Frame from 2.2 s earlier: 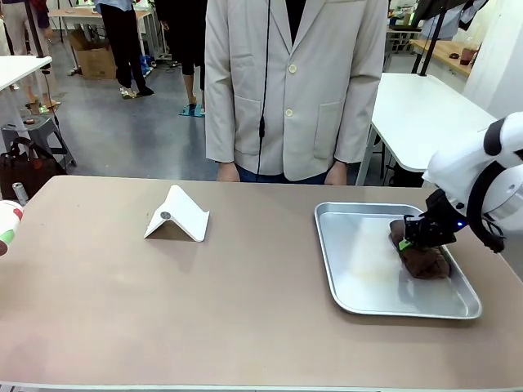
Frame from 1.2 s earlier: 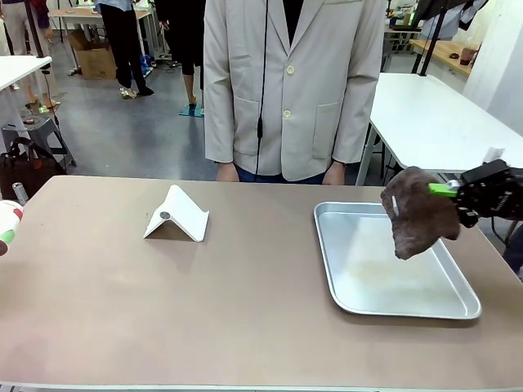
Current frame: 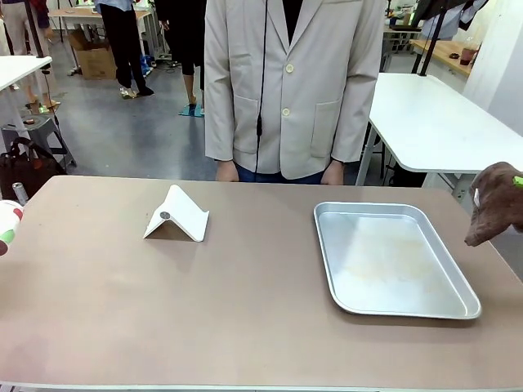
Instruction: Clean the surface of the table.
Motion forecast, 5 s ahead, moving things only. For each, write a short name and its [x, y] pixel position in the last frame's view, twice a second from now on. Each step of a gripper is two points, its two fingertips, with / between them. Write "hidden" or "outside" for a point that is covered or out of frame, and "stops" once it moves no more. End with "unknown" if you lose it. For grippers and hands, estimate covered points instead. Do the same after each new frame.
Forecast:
brown cloth: [503, 203] [503, 203] [503, 203] [501, 203] [455, 196] [391, 194] [341, 204] [292, 214] [278, 223] [263, 232] [256, 237]
pink lint roller with black handle: [7, 227] [7, 227] [7, 227] [8, 226] [30, 223] [66, 213] [102, 195] [137, 178] [150, 188] [165, 195] [176, 193]
robot's left gripper: outside outside outside outside outside [26, 198]/[24, 208] [93, 158]/[91, 169] [99, 165]/[97, 176] [103, 173]/[100, 183] [138, 177]/[132, 183] [166, 171]/[159, 176]
robot's right gripper: [510, 187]/[513, 183] [509, 188]/[512, 184] [509, 188]/[512, 184] [509, 188]/[512, 184] [469, 176]/[472, 172] [383, 179]/[384, 175] [305, 197]/[305, 194] [289, 199]/[288, 196] [285, 208]/[285, 205] [258, 217]/[257, 214] [247, 226]/[245, 223]

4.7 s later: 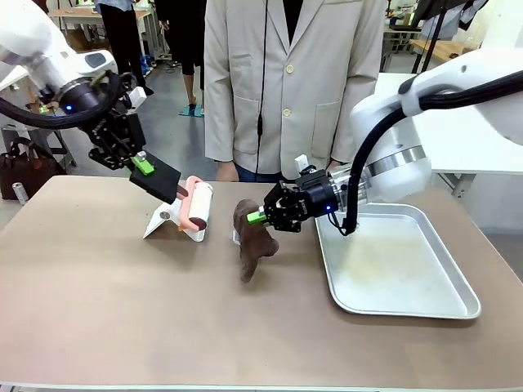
pink lint roller with black handle: [174, 192] [177, 193] [180, 195] [182, 197] [183, 199] stops
robot's left gripper: [150, 174]/[144, 179] [167, 171]/[160, 175] [165, 172]/[157, 176] [167, 177]/[159, 180] [170, 179]/[162, 183] [170, 179]/[163, 182] [170, 179]/[163, 183] [171, 180]/[163, 183] [170, 180]/[163, 183] [167, 181]/[159, 185] [165, 182]/[158, 186]

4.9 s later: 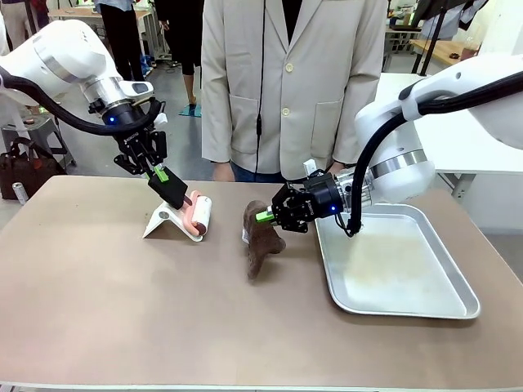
brown cloth: [263, 238] [263, 238] [264, 242] [275, 245] [301, 229] [305, 227] [296, 235] [288, 243] stops
robot's left gripper: [165, 182]/[158, 186] [165, 182]/[154, 188] [164, 178]/[144, 190] [162, 165]/[133, 182] [137, 147]/[112, 168] [113, 156]/[93, 178] [100, 158]/[84, 182] [49, 161]/[52, 190] outside/[1, 185] outside outside
robot's right gripper: [257, 223]/[256, 220] [258, 223]/[256, 218] [264, 227]/[257, 212] [284, 232]/[266, 207] [307, 213]/[279, 196] [292, 208]/[267, 191] [295, 222]/[273, 201] [334, 239]/[327, 201] [423, 209]/[444, 163] [439, 211]/[463, 168] [437, 210]/[462, 168]

